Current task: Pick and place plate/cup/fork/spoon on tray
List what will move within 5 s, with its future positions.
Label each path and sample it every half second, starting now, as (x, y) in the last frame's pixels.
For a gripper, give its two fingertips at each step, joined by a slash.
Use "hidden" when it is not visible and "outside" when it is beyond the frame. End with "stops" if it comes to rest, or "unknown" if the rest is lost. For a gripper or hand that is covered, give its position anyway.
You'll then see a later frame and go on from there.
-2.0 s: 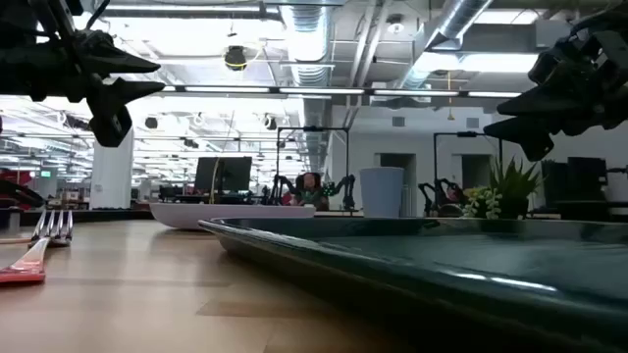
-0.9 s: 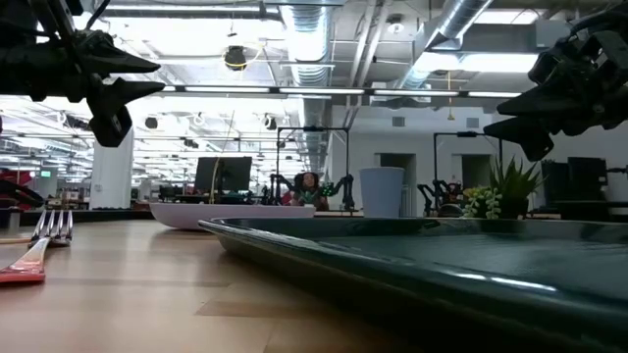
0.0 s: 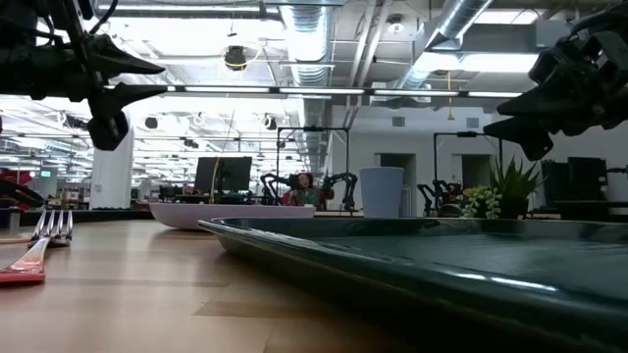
light blue cup: (382, 193) (382, 193) (382, 193) (382, 193) (382, 193) (381, 189) (380, 181) (477, 125) hidden hidden hidden
robot's left gripper: (165, 88)/(162, 74) (171, 92)/(170, 79) (168, 57)/(165, 44) (172, 26)/(170, 13) (187, 37)/(185, 12) (188, 48)/(187, 22) (187, 64)/(189, 39) (187, 68)/(189, 44) (187, 68)/(189, 44) (186, 76)/(189, 53) (184, 81)/(188, 58)
robot's right gripper: (499, 112)/(485, 133) (490, 100)/(482, 128) (477, 101)/(479, 134) (434, 84)/(448, 104) (394, 140)/(414, 151) (389, 171)/(409, 179) (399, 171)/(400, 171) (447, 97)/(447, 97) outside outside outside

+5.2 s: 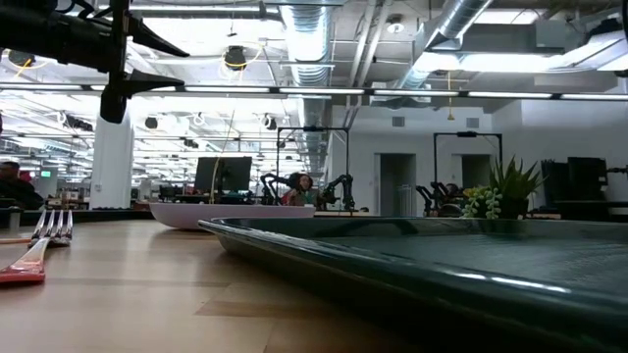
lavender plate: (232, 217) (232, 217) (232, 217) (232, 217) (232, 217) (232, 217) (232, 217) (232, 217) (232, 217) (240, 216) (245, 208)
robot's right gripper: outside outside outside outside outside outside (412, 55)/(432, 78) (314, 137)/(335, 157) (300, 194)/(324, 209) (315, 209)/(326, 214) (318, 210)/(318, 210)

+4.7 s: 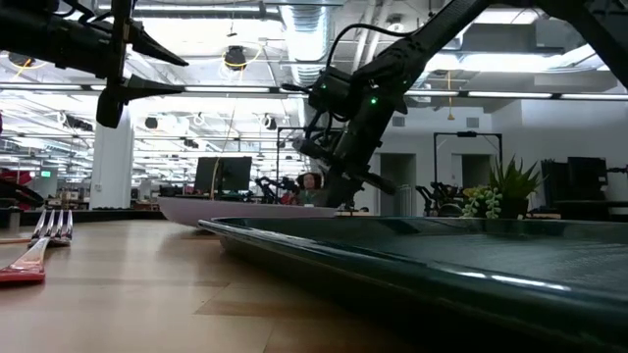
lavender plate: (246, 215) (244, 203) (355, 170) (465, 164) (498, 191) (520, 204) (536, 215) (540, 220) stops
robot's left gripper: (182, 90)/(187, 67) (182, 92)/(187, 70) (181, 93)/(187, 71) (181, 93)/(187, 72) (181, 93)/(187, 72) (181, 93)/(187, 72) (181, 93)/(187, 72) (180, 70)/(179, 41) (92, 106)/(58, 75) (78, 191)/(18, 179) (63, 243)/outside
robot's right gripper: (321, 212)/(323, 213) (318, 194)/(318, 194) (396, 139)/(396, 139) (501, 165)/(501, 165) (574, 182)/(574, 182) (580, 183)/(581, 183) (578, 182)/(586, 183) (513, 139)/(528, 147) (493, 116)/(509, 128) stops

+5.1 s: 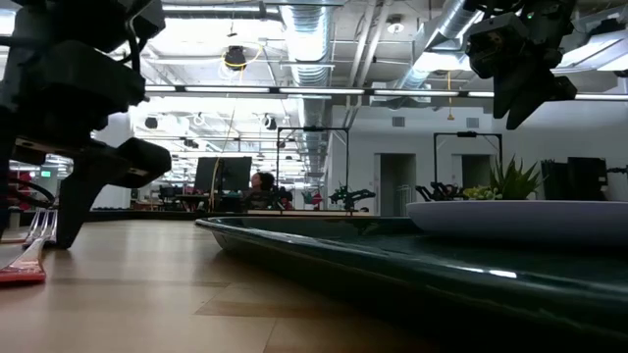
red-handled fork: (31, 250) (94, 245) (96, 188) (65, 149) (187, 92) (252, 70) (267, 74) (274, 76) (303, 102) (383, 126) (427, 159)
robot's left gripper: (62, 252)/outside (45, 246)/(42, 246) (32, 165)/(32, 164) outside (205, 79)/(205, 79) (268, 78)/(269, 78) (284, 83)/(284, 83) (289, 80)/(289, 80) (290, 81)/(296, 74) (282, 52)/(300, 21) (277, 50)/(295, 21)
robot's right gripper: (495, 117)/(509, 128) (495, 117)/(508, 128) (480, 111)/(491, 123) (457, 96)/(467, 110) (371, 49)/(378, 71) (310, 64)/(316, 89) (289, 71)/(295, 94) (292, 82)/(296, 95) (296, 93)/(296, 93) (336, 100)/(336, 100) (351, 107)/(351, 107)

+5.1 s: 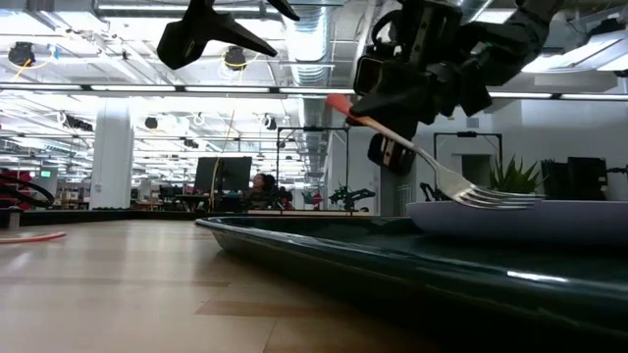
red-handled fork: (436, 166) (442, 207) (441, 230) (428, 230) (425, 233) (422, 236) (417, 240) (415, 241) stops
robot's left gripper: (276, 51)/(295, 22) (273, 55)/(292, 27) (272, 57)/(291, 29) (270, 59)/(289, 31) (270, 59)/(289, 32) (270, 59)/(289, 32) (270, 60)/(288, 33) (270, 60)/(288, 33) (234, 89)/(254, 66) outside outside
robot's right gripper: (355, 110)/(355, 110) (346, 144)/(346, 144) (346, 175)/(346, 185) (345, 171)/(344, 193) (344, 162)/(343, 203) (341, 182)/(340, 218) (335, 195)/(335, 223) (346, 214)/(347, 236) (357, 144)/(357, 162) (377, 98)/(376, 116) (376, 108)/(375, 126)

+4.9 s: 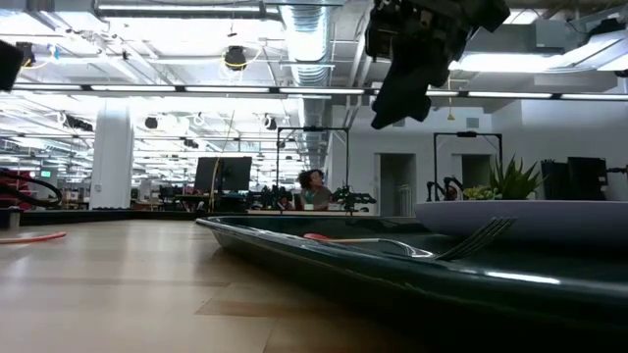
red-handled spoon: (20, 239) (20, 239) (20, 239) (16, 239) (46, 167) (199, 97) (275, 63) (296, 52) (306, 59) (315, 55) (321, 57)
robot's left gripper: outside outside outside outside (8, 199)/(8, 199) (229, 96)/(229, 96) (281, 62)/(281, 62) (297, 51)/(297, 51) (311, 63)/(311, 63) (318, 54)/(318, 54) (319, 53)/(319, 53)
robot's right gripper: (376, 109)/(375, 127) (375, 105)/(375, 124) (378, 107)/(377, 125) (378, 111)/(378, 129) (377, 111)/(379, 129) (351, 66)/(357, 91) (325, 43)/(337, 60) (319, 52)/(331, 70) (317, 54)/(330, 76) (325, 70)/(337, 87) (333, 80)/(334, 82)

